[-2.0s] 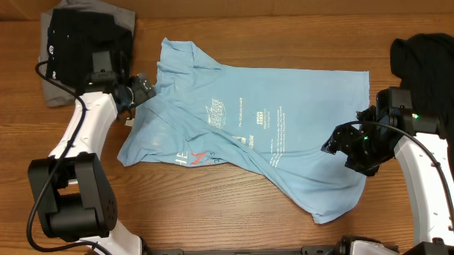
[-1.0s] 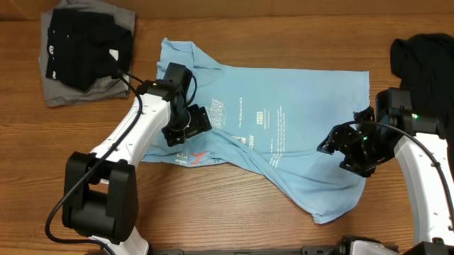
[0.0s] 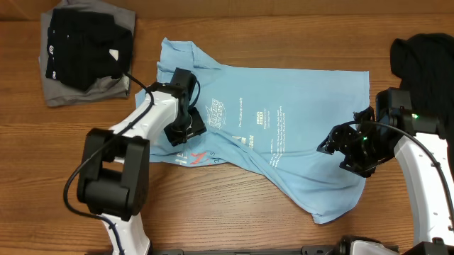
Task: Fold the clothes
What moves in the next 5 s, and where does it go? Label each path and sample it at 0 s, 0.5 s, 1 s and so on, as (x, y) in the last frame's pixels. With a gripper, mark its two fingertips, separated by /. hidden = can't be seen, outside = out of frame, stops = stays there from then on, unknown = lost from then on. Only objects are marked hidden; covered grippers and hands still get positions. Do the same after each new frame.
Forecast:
robot's left gripper: (183, 141)/(199, 133) (184, 138)/(195, 133) (188, 132)/(193, 130) (194, 105)/(194, 105) (179, 95)/(208, 81) (171, 110)/(202, 97) (171, 113)/(203, 100) (171, 114)/(202, 102) (170, 115)/(202, 103) (170, 115)/(202, 104) (161, 113)/(194, 103)
robot's right gripper: (318, 150)/(340, 165) (318, 150)/(340, 165) (318, 150)/(340, 165) (319, 150)/(341, 165) (319, 156)/(341, 171) (316, 186)/(335, 201) (311, 194)/(328, 216) (309, 204)/(321, 224) (315, 213)/(315, 214) (320, 185)/(320, 185) (347, 166)/(347, 166)

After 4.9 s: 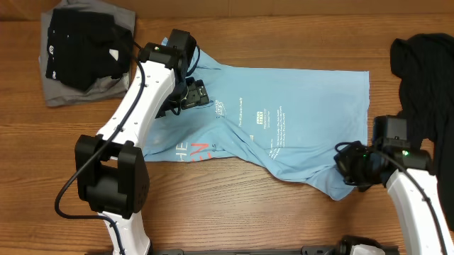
robot's right gripper: (338, 167)/(338, 167) (367, 151)/(367, 151) (377, 129)/(377, 129) (364, 121)/(382, 148) (341, 147)/(362, 170) (336, 152)/(353, 170) (335, 155)/(350, 170) (334, 159)/(348, 175) (341, 151)/(359, 169) (339, 154)/(355, 169) (336, 152)/(352, 167)

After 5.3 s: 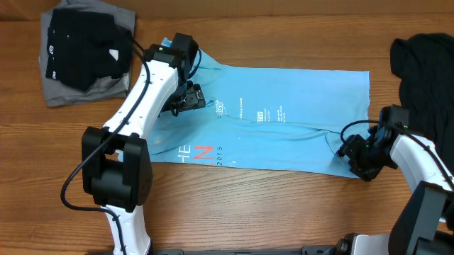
robot's left gripper: (159, 115)/(192, 107) (159, 115)/(192, 107) (159, 115)/(192, 107) (159, 115)/(192, 108) (159, 116)/(192, 108) (158, 116)/(191, 109) (173, 66)/(207, 57) (192, 52)/(221, 44) (189, 53)/(218, 45) (189, 63)/(216, 56) (193, 63)/(203, 60)
robot's right gripper: (336, 155)/(351, 170) (337, 154)/(351, 168) (342, 162)/(344, 164) (360, 148)/(360, 148) (377, 142)/(380, 146) (375, 122)/(399, 151) (361, 86)/(383, 112) (332, 94)/(359, 115) (334, 100)/(364, 120) (334, 101)/(364, 122) (337, 95)/(365, 115)

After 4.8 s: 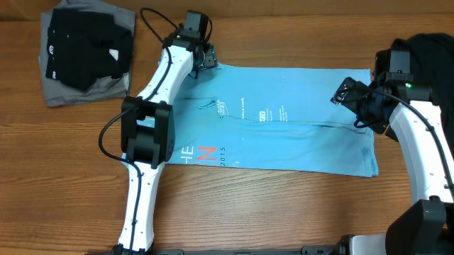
light blue t-shirt: (258, 117) (258, 117) (258, 117) (258, 117) (258, 117) (258, 117) (257, 117) (255, 119) (253, 124) (253, 132) (246, 137)
robot's left gripper: (191, 64)/(209, 59) (196, 62)/(199, 61) (197, 62)/(197, 62) (196, 66)/(196, 66) (196, 66)/(196, 66) (196, 67)/(196, 67) (196, 67)/(196, 67) (191, 65)/(191, 65) (178, 72)/(178, 72) (159, 99)/(160, 99) (157, 115)/(157, 115)
robot's right gripper: (335, 98)/(365, 119) (343, 82)/(365, 99) (367, 65)/(388, 81) (358, 69)/(376, 78) (351, 72)/(367, 78) (355, 70)/(373, 77) (361, 74)/(364, 76) (370, 86)/(370, 86) (371, 97)/(371, 97) (384, 102)/(384, 103) (377, 120)/(377, 120)

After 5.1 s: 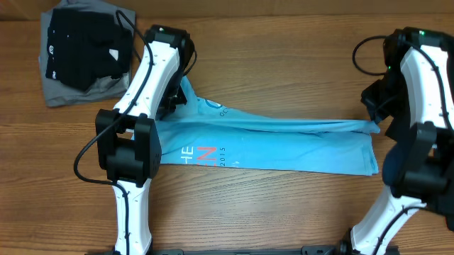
robot's left gripper: (157, 119)/(157, 119) (150, 137)/(156, 136) (143, 134)/(162, 133) (186, 118)/(190, 118) (206, 118)/(210, 118) (196, 143)/(201, 143) (158, 153)/(159, 153) (152, 137)/(165, 135) (151, 136)/(186, 133) stops
robot's right gripper: (375, 124)/(375, 124) (366, 144)/(366, 144) (347, 138)/(379, 157) (333, 130)/(356, 144) (324, 128)/(347, 140) (318, 140)/(338, 151) (318, 143)/(338, 155) (343, 133)/(373, 152) (352, 133)/(379, 153) (344, 135)/(367, 153) (345, 155)/(345, 155)

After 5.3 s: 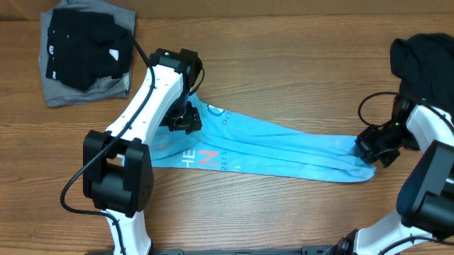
light blue t-shirt: (238, 142) (227, 140) (215, 138) (210, 138) stops
robot's left gripper: (151, 136)/(186, 133) (154, 136)/(189, 132) (154, 135)/(189, 131) (154, 135)/(189, 131) (154, 135)/(189, 131) (155, 136)/(189, 131) (156, 137)/(191, 133) (156, 138)/(191, 133) (131, 138)/(165, 127) (114, 127)/(146, 115) (122, 122)/(148, 110)
robot's right gripper: (357, 158)/(357, 158) (331, 146)/(331, 147) (291, 142)/(292, 142) (259, 143)/(262, 145) (241, 134)/(266, 147) (251, 143)/(269, 151) (238, 153)/(253, 159) (224, 163)/(237, 166) (262, 124)/(294, 136) (284, 127)/(318, 139) (286, 128)/(321, 138)

